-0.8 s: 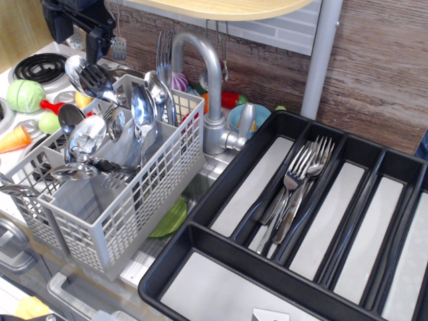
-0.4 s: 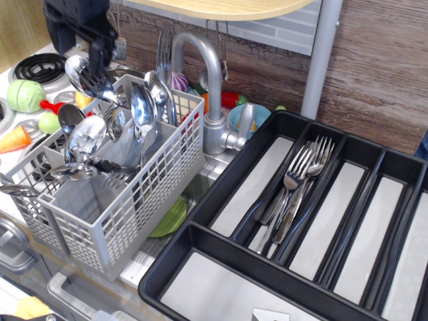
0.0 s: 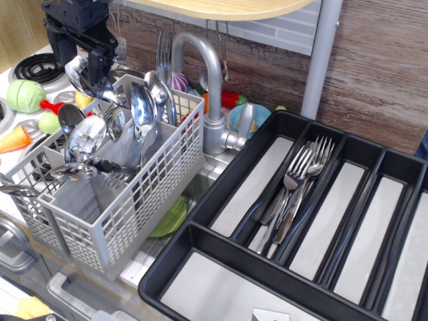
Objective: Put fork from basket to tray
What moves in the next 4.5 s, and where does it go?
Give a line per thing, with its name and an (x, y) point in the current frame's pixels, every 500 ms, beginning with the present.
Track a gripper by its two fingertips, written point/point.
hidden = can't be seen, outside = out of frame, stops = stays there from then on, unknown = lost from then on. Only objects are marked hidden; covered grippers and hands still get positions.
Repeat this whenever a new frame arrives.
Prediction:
silver fork: (119, 106) (118, 105) (118, 104) (104, 72) (101, 37) (140, 37) (197, 74) (243, 117) (250, 149) (237, 176)
black robot gripper: (64, 65)/(97, 84) (68, 67)/(90, 80) (72, 69)/(82, 75) (63, 22)/(69, 25) outside outside (206, 25)/(214, 27) (232, 53)/(240, 56) (234, 87)/(242, 90) (222, 125)/(230, 127)

